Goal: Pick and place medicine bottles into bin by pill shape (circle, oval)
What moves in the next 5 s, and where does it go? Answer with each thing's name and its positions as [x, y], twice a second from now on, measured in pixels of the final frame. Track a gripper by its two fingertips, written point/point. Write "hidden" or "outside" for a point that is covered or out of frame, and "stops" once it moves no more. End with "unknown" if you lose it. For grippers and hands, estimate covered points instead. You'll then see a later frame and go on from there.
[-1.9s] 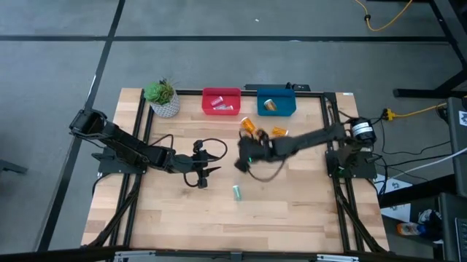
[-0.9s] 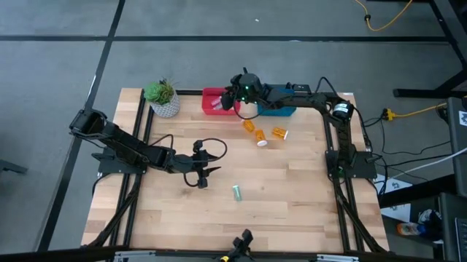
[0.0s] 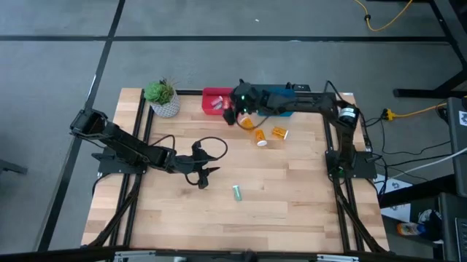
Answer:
small green bottle: [237, 193] [237, 193] [237, 193] [237, 193] hidden hidden hidden [228, 96] [229, 98] [230, 101] [233, 101]
robot's right gripper: [224, 110]/[230, 104] [237, 161]/[242, 153] [235, 190]/[240, 182] [235, 194]/[241, 186] [240, 182]/[244, 178] [243, 142]/[246, 139] [250, 98]/[252, 95] [226, 99]/[227, 97] [225, 100]/[226, 98] [223, 97]/[228, 91] [230, 98]/[235, 92]

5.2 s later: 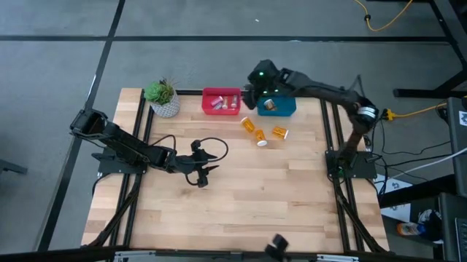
amber pill bottle: [280, 132] [280, 132] [280, 132] [280, 132] [280, 132] [280, 132] [280, 131] [279, 130] [278, 128] hidden [286, 101]
robot's right gripper: [245, 96]/[250, 90] [284, 112]/[289, 106] [283, 129]/[289, 124] [276, 123]/[281, 119] [274, 122]/[282, 115] [281, 129]/[290, 122] [281, 133]/[289, 125] [278, 138]/[286, 130] [278, 135]/[284, 131] [271, 103]/[277, 98] [277, 94]/[287, 89]

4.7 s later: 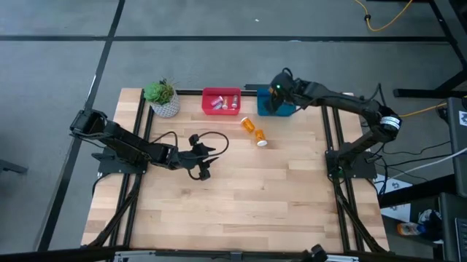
amber pill bottle: [260, 138] [260, 138] [260, 138] [260, 138] hidden hidden hidden hidden [273, 101] hidden hidden
robot's right gripper: [274, 97]/[280, 93] [277, 94]/[288, 88] [257, 116]/[264, 107] [256, 134]/[265, 127] [256, 141]/[266, 134] [258, 139]/[264, 135] [266, 112]/[273, 107] [277, 95]/[285, 91] [266, 94]/[275, 90] [252, 120]/[258, 112] [249, 132]/[255, 123]

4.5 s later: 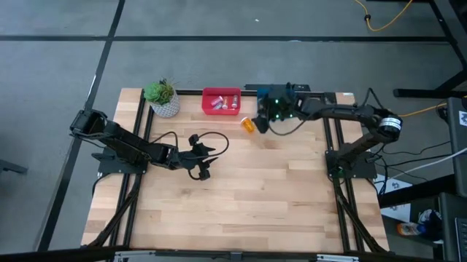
amber pill bottle: [247, 124] [246, 125] [245, 125] [244, 126] [244, 126] [244, 126] [260, 112] [276, 98] stops
robot's right gripper: [252, 120]/[258, 112] [249, 132]/[255, 123] [243, 131]/[250, 122] [243, 135]/[250, 128] [243, 134]/[251, 128] [245, 134]/[250, 129] [256, 118]/[262, 113] [280, 102]/[288, 99] [279, 102]/[289, 98] [271, 119]/[280, 113] [283, 139]/[290, 131]

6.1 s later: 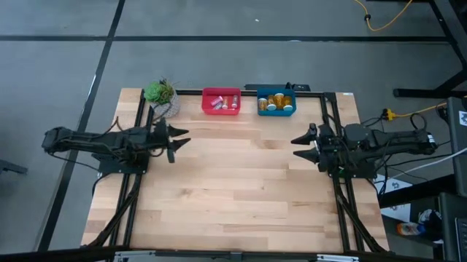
robot's left gripper: [190, 132]/[192, 139] [185, 134]/[186, 141] [186, 141]/[186, 149] stops
robot's right gripper: [293, 153]/[291, 143] [294, 154]/[292, 144] [296, 159]/[292, 148] [291, 169]/[287, 158] [294, 172]/[290, 161] [292, 163]/[290, 151] stops

